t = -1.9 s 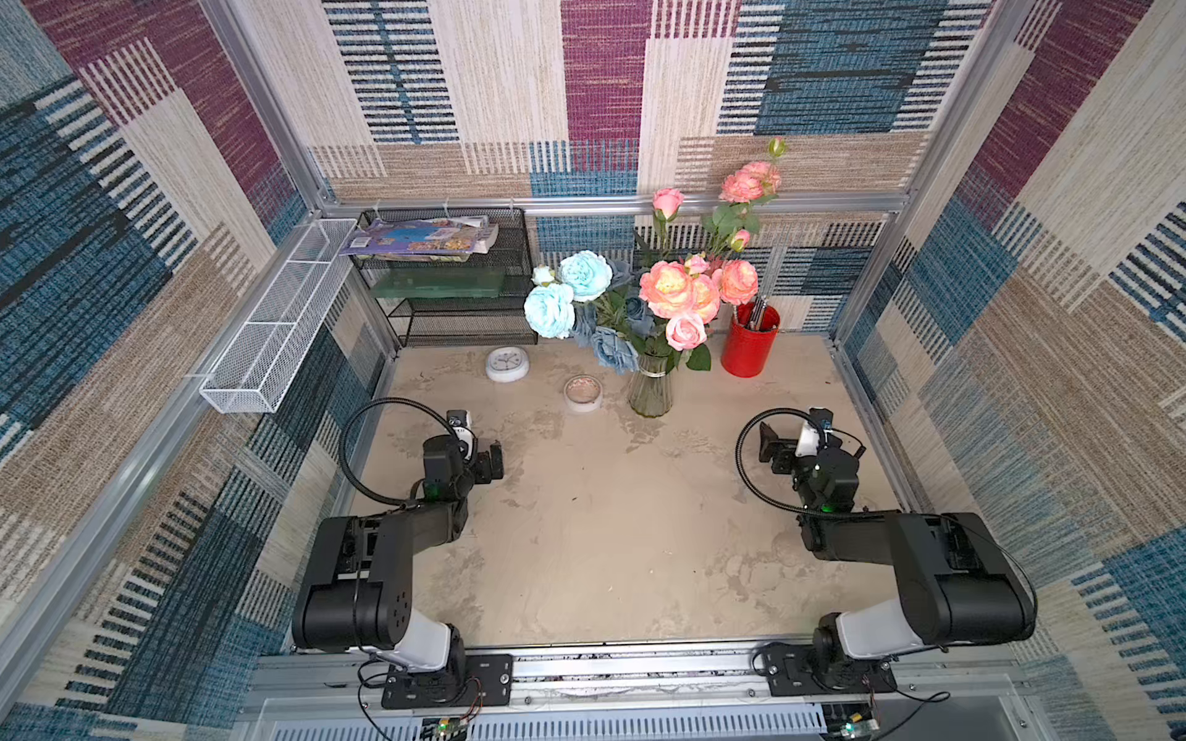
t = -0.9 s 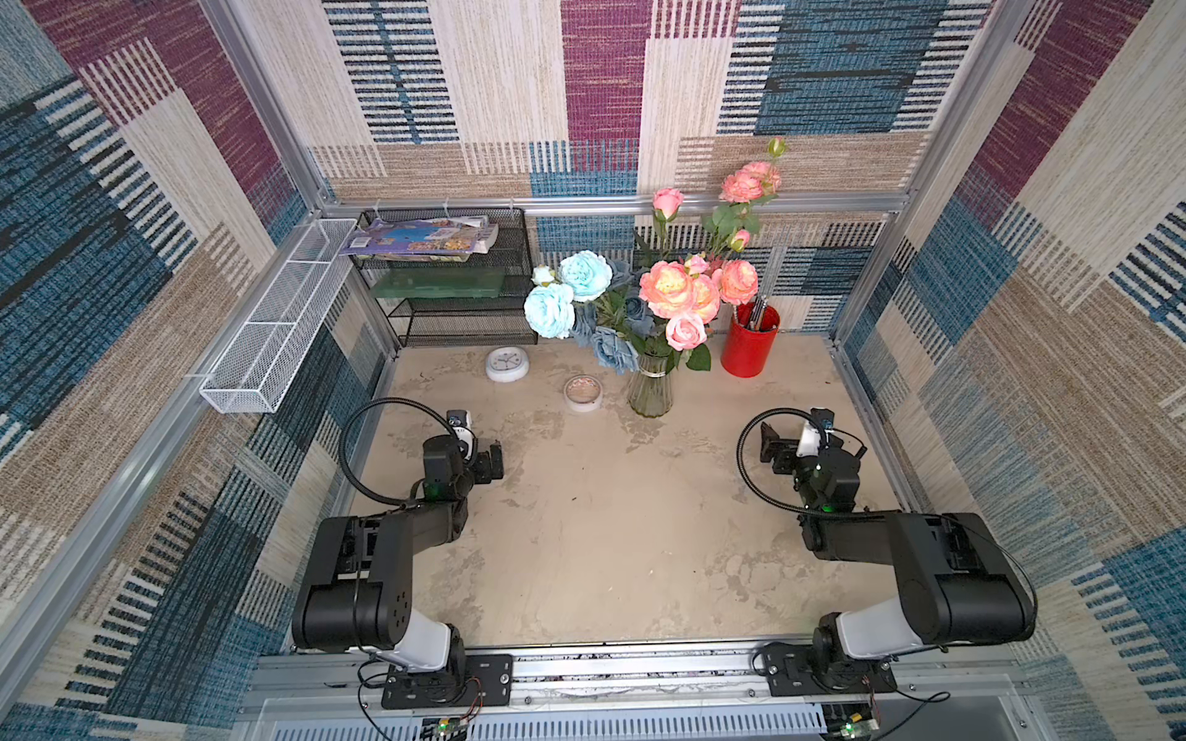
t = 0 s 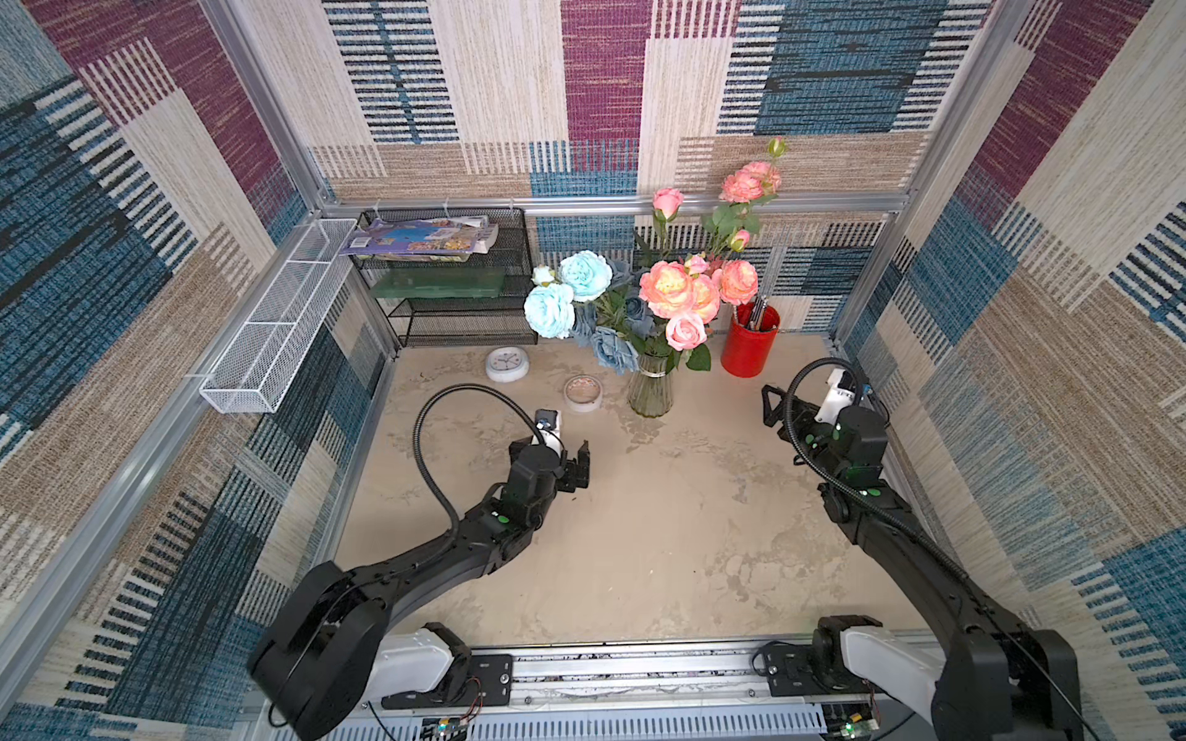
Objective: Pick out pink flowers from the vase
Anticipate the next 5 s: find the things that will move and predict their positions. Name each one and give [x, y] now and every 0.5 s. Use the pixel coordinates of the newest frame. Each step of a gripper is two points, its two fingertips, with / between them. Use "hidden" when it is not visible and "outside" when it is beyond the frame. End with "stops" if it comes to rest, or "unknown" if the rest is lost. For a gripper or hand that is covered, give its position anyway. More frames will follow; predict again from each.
peach-pink double-bloom flower stem: [669, 324] [669, 324] [669, 324] [669, 324] [669, 324] [669, 324] [668, 320] [663, 306] [665, 278] [662, 266] [666, 217]
robot's left gripper: [537, 438]/[585, 445] [643, 414]/[672, 431] [661, 372]/[677, 383] [654, 347]/[673, 364] [659, 353]/[675, 365] [656, 345]/[668, 354] [660, 338]/[667, 342] [667, 331]/[669, 332] [670, 303]/[673, 304] [667, 292]/[669, 293] [664, 247]/[666, 249]
robot's right gripper: [770, 389]/[807, 405] [775, 417]/[813, 434] [777, 431]/[815, 449] stops

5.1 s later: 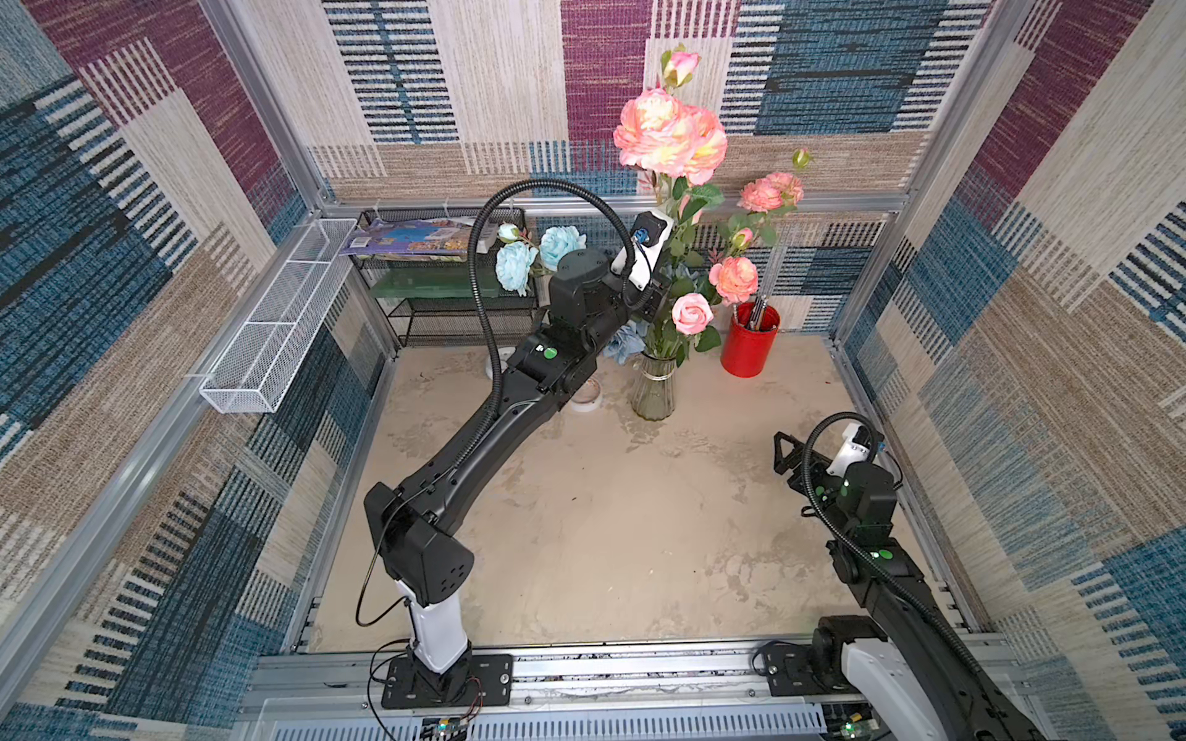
peach-pink double-bloom flower stem: [667, 206] [643, 132] [618, 186] [618, 268] [626, 314] [626, 326] [634, 326] [628, 332] [667, 319] [773, 289] [821, 346]
robot's left gripper: [665, 249]/[667, 251] [655, 200]/[657, 202] [627, 243]/[629, 245] [631, 378]/[632, 380] [646, 409]/[647, 411] [647, 419]/[648, 421] [648, 417]/[649, 419] [644, 412]/[647, 418] [616, 381]/[641, 413] [603, 383]/[631, 414] [603, 387]/[631, 415]
robot's right gripper: [781, 437]/[817, 457] [781, 436]/[817, 457] [774, 418]/[807, 432] [725, 418]/[753, 396] [656, 461]/[668, 430] [641, 453]/[645, 439] [638, 451]/[639, 450] [638, 451]/[638, 449] [662, 444]/[663, 442] [753, 383]/[755, 382] [790, 409]/[791, 409]

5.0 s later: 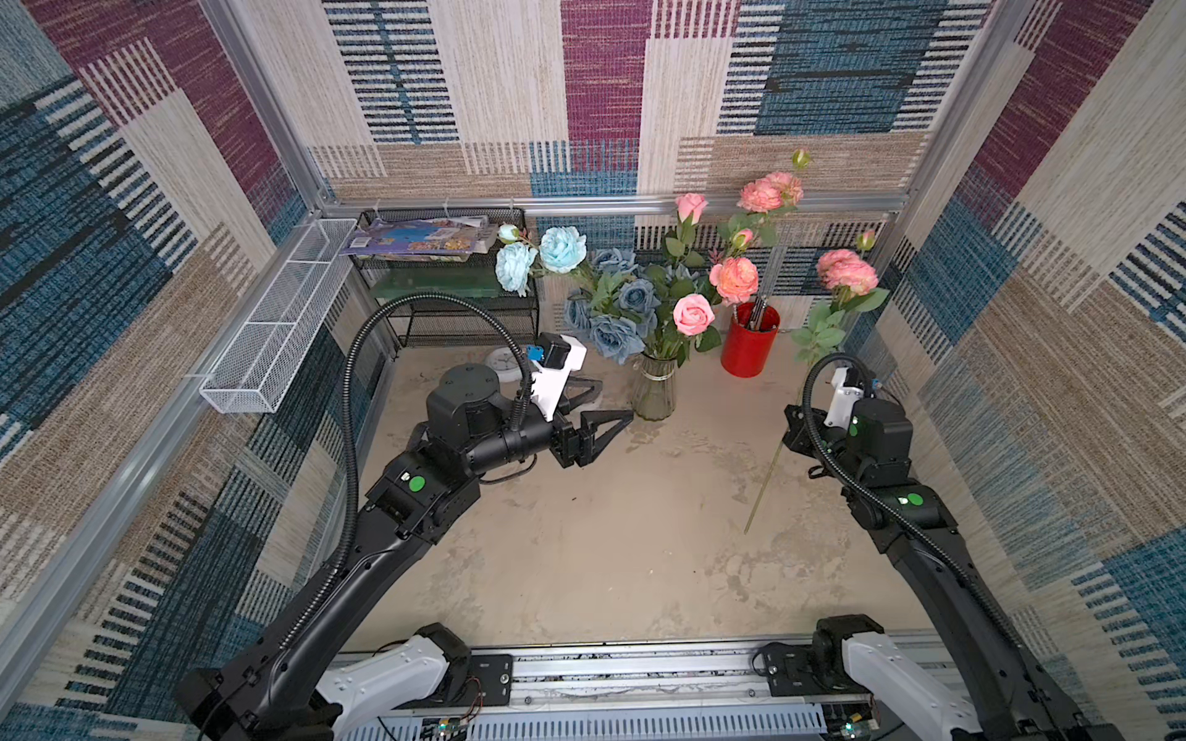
peach-pink double-bloom flower stem: [821, 346] [772, 426] [764, 439] stops
pale pink rose stem: [678, 343] [678, 343] [678, 343] [678, 343] [678, 343] [678, 343] [685, 340] [695, 338] [684, 321] [675, 290] [658, 240]
robot's left gripper: [603, 387]/[631, 415] [603, 397]/[630, 423] [601, 403]/[629, 428] [617, 410]/[646, 435] [643, 398]/[675, 420] [663, 354]/[688, 368] [676, 347]/[689, 354] [680, 342]/[690, 346] [684, 333]/[686, 334] [685, 294]/[687, 295] [677, 247]/[679, 249]
robot's right gripper: [790, 409]/[791, 409] [761, 461]/[763, 462] [753, 477]/[755, 477] [745, 469]/[762, 477] [767, 416]/[807, 436] [784, 414]/[826, 428] stops

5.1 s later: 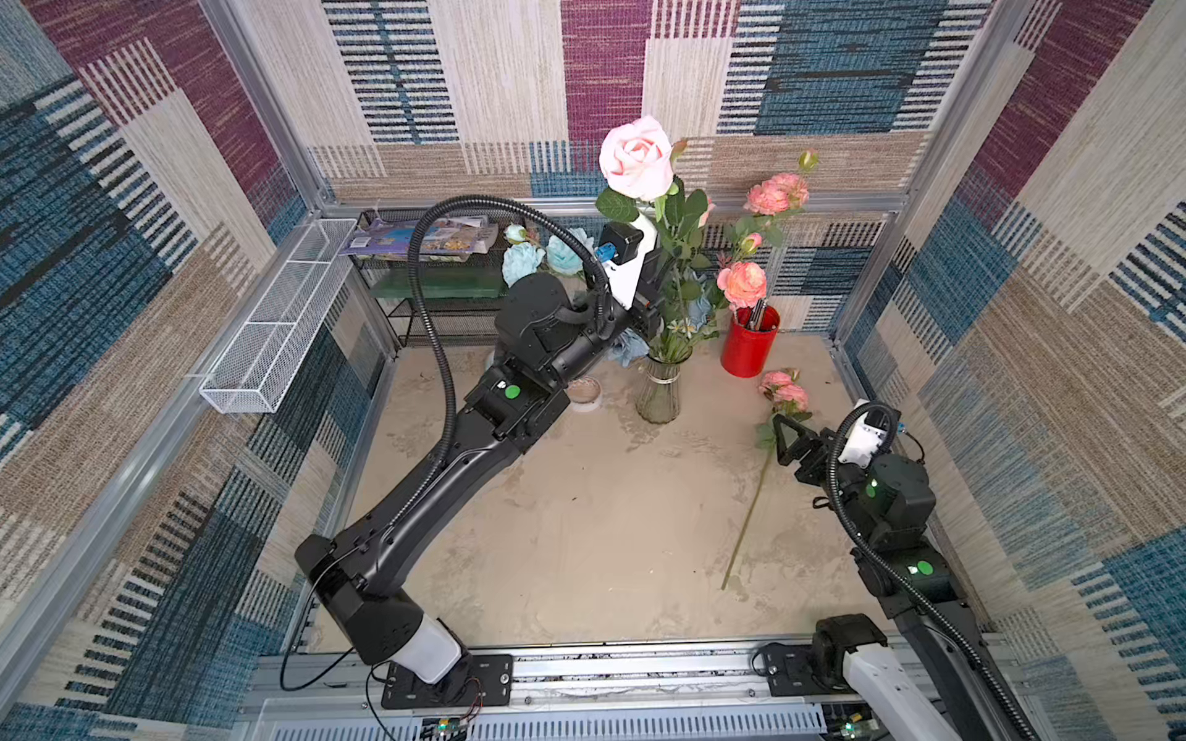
pale pink rose stem: [654, 230] [678, 322] [688, 357] [694, 385] [691, 383] [694, 376] [738, 363] [804, 377] [787, 429] [780, 453] [782, 456]
robot's left gripper: [676, 248]/[678, 249] [695, 371]/[696, 374] [700, 427]/[701, 429] [702, 434]/[702, 435] [699, 431]/[699, 433] [694, 419]/[697, 430] [641, 381]/[669, 412] [625, 368]/[667, 401] [656, 360]/[700, 390] [678, 356]/[722, 385] [700, 342]/[742, 367]
robot's right gripper: [779, 419]/[820, 430] [747, 423]/[778, 415] [705, 449]/[711, 424] [683, 454]/[684, 438] [678, 451]/[678, 448] [677, 448]/[678, 447] [715, 407]/[716, 407] [791, 418]/[793, 418] [775, 462]/[776, 462] [771, 477]/[772, 478] [769, 466]/[782, 473]

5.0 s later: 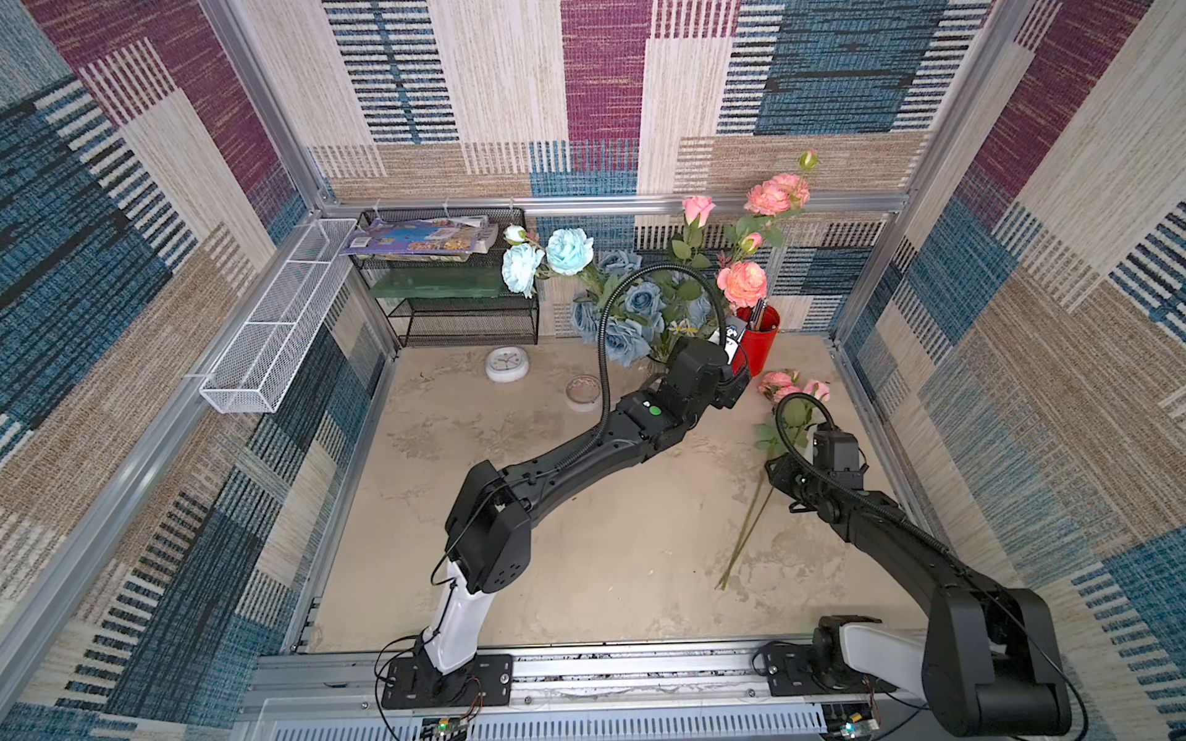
pale pink rose stem: [782, 456] [801, 480] stops
coral-pink flower stem with bud: [719, 311] [719, 311] [720, 312] [726, 313] [729, 310] [727, 294] [723, 260] [697, 224] [704, 258] [724, 320] [738, 355]
robot's left gripper: [699, 341]/[741, 366] [689, 334]/[728, 353] [685, 336]/[710, 346] [698, 338]/[707, 343] [708, 336]/[710, 337] [714, 316]/[716, 317] [724, 280]/[726, 281] [719, 245]/[721, 247] [719, 302]/[720, 304] [719, 352]/[720, 354] [718, 367]/[718, 368]
robot's right gripper: [770, 465]/[783, 473] [764, 460]/[787, 473] [763, 460]/[786, 473] [762, 461]/[785, 475] [762, 462]/[786, 475] [761, 462]/[785, 476] [760, 459]/[789, 475] [767, 447]/[799, 465] [777, 404]/[809, 409] [734, 412]/[742, 391] [697, 419]/[699, 414]

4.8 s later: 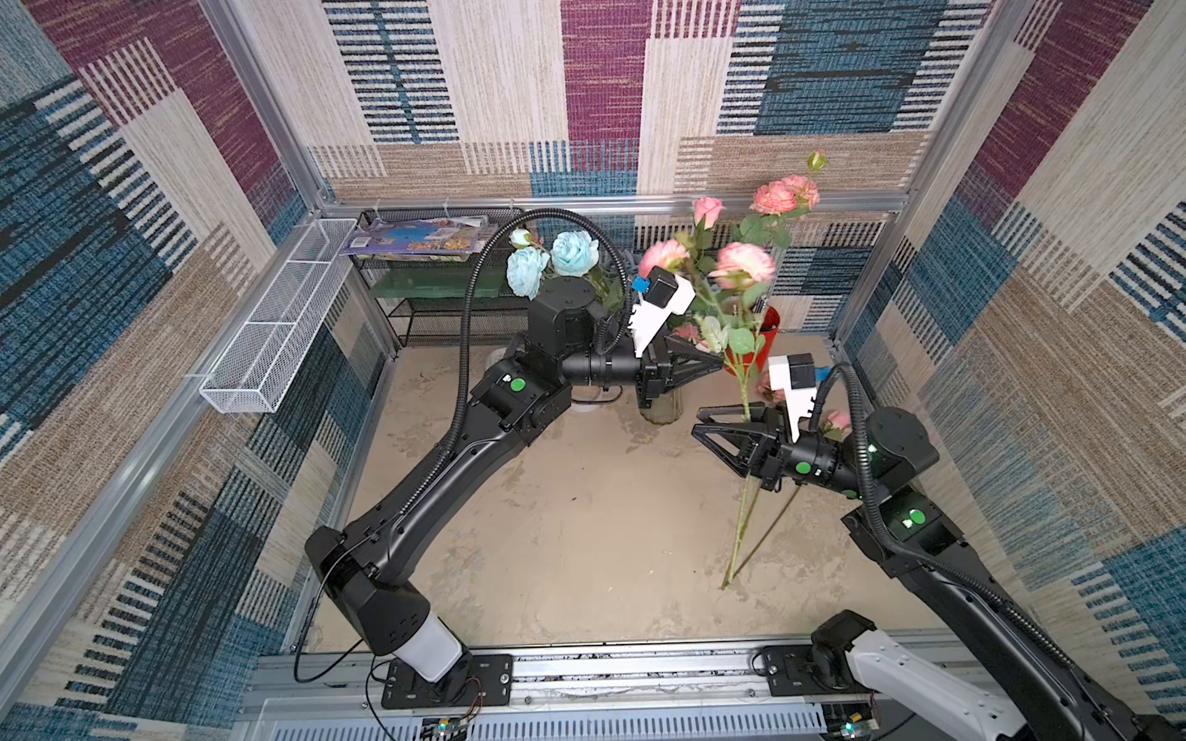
coral-pink flower stem with bud: [734, 354] [742, 356] [751, 358] [753, 366] [746, 382] [739, 398] [744, 387] [758, 461] [776, 435] [782, 468] [772, 472]
robot's left gripper: [719, 360]/[719, 362] [711, 362]/[718, 375] [663, 370]/[693, 402] [683, 441]/[696, 475] [710, 472]/[723, 499] [710, 473]/[724, 499] [700, 476]/[716, 505] [700, 473]/[716, 504] [693, 471]/[709, 505] [682, 472]/[700, 507] [678, 475]/[696, 510]
robot's right gripper: [697, 426]/[700, 412] [695, 421]/[698, 416] [698, 423]/[706, 417] [700, 425]/[712, 415] [700, 421]/[718, 402] [701, 419]/[714, 408] [712, 435]/[721, 430] [706, 448]/[734, 429] [726, 433]/[753, 417] [727, 455]/[763, 453] [697, 495]/[733, 499]

